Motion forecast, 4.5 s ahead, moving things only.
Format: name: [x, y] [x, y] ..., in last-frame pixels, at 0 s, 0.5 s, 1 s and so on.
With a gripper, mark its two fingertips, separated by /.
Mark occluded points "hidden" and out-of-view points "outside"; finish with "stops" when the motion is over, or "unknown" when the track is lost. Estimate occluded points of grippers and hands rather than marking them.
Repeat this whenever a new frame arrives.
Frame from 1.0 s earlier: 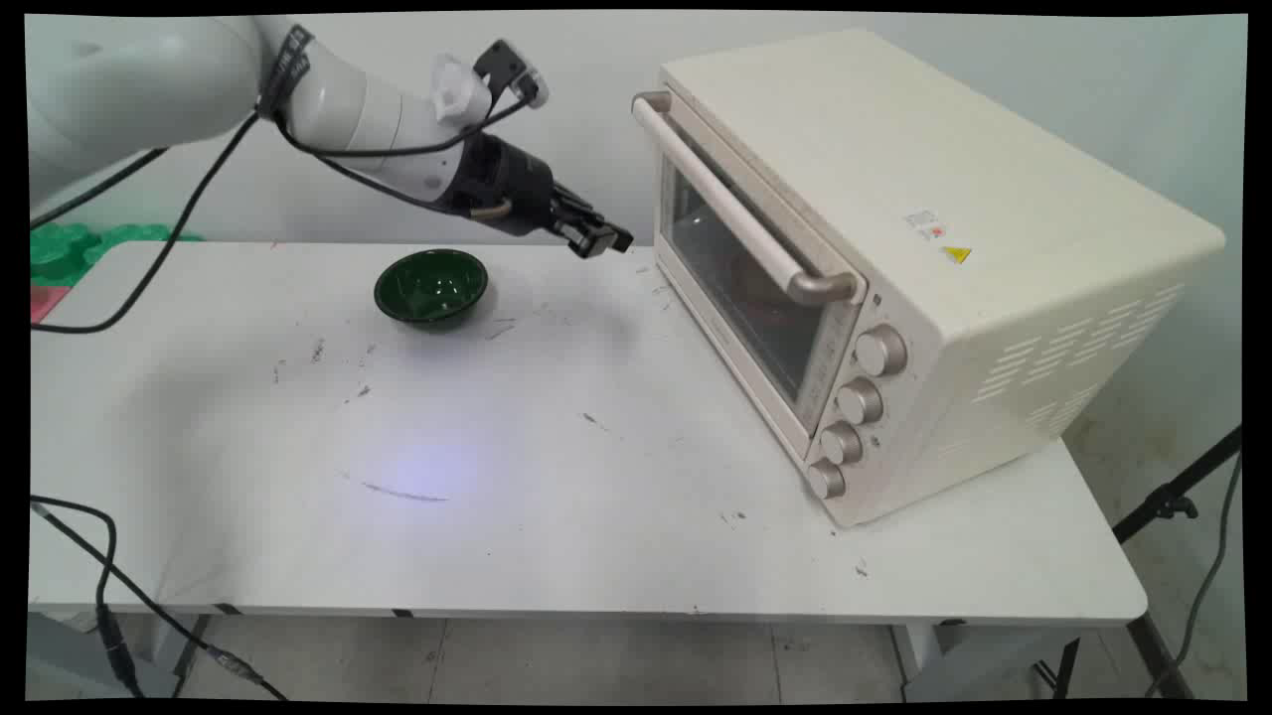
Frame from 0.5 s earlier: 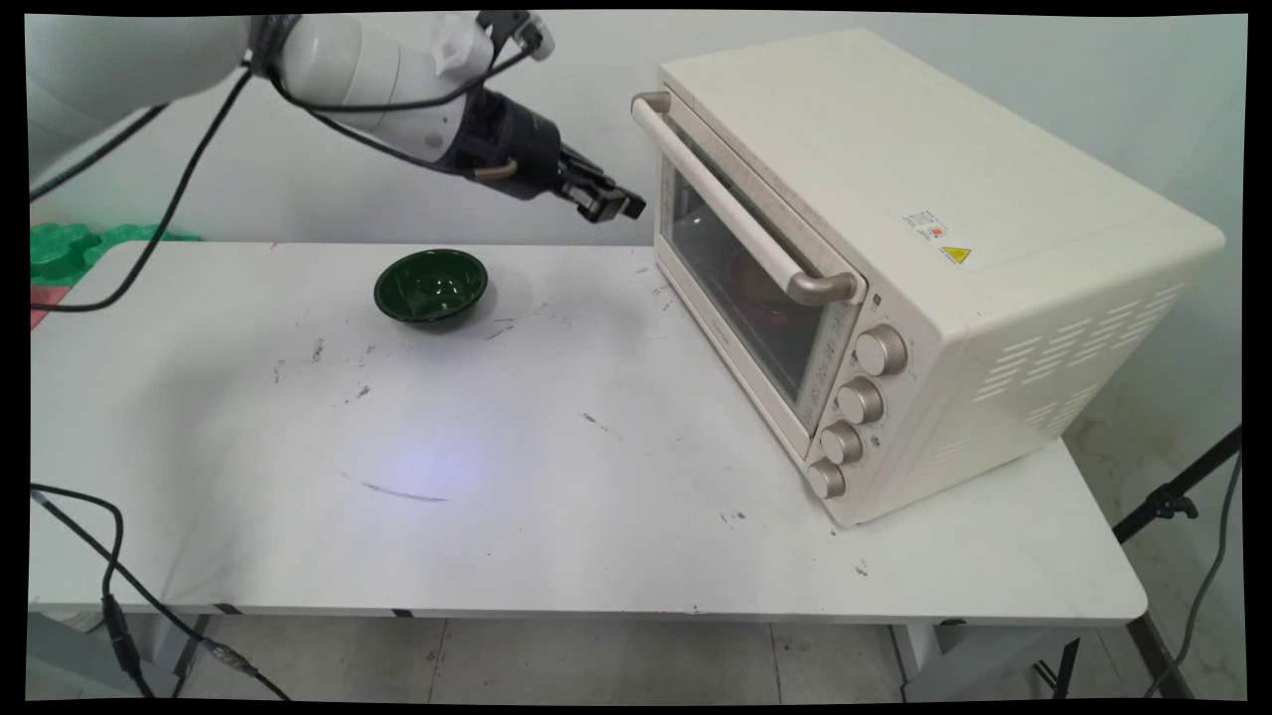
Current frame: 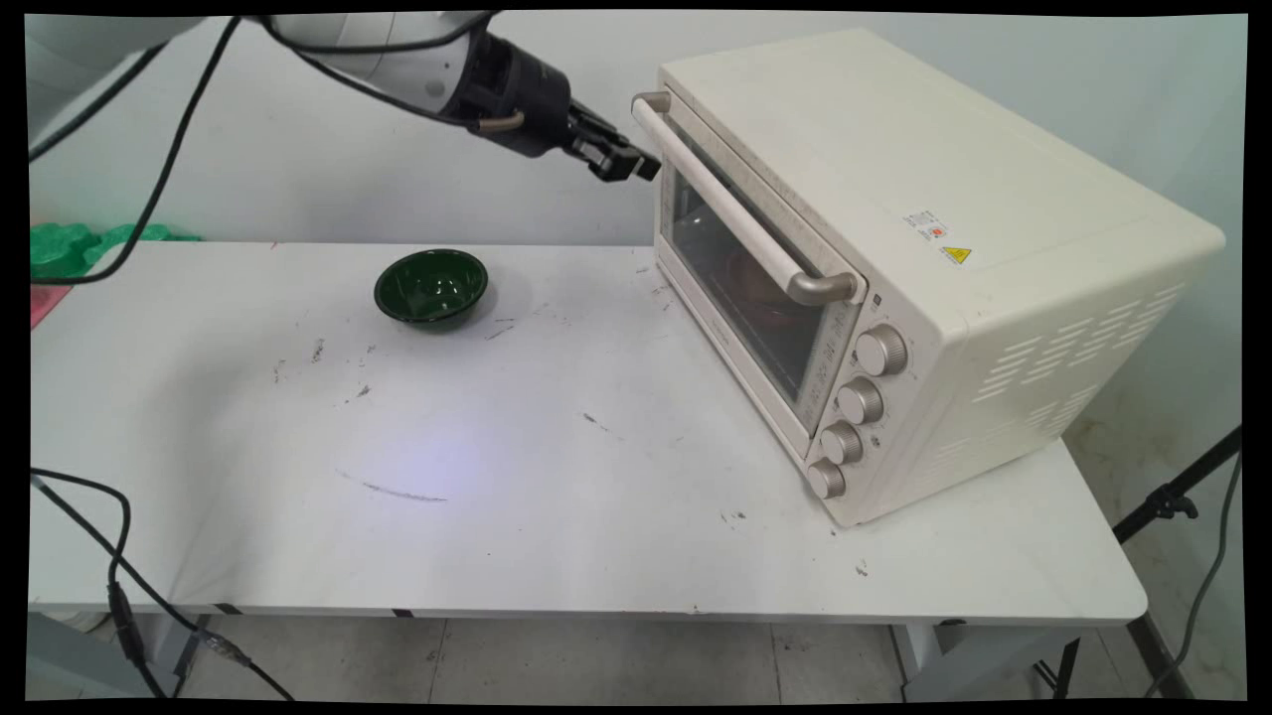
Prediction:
glass oven door with handle: [745, 266] [745, 266] [745, 266] [745, 266] [739, 270] [726, 276] [712, 284] [689, 303] [666, 321] [648, 336]
robot gripper: [652, 175]/[656, 165] [679, 154]/[683, 144] [696, 154]/[700, 144] [708, 164]/[712, 154] [705, 179]/[709, 169] [688, 198]/[692, 189] [669, 218]/[673, 210] [634, 247]/[635, 239] [599, 277]/[598, 267] [570, 300]/[568, 290]

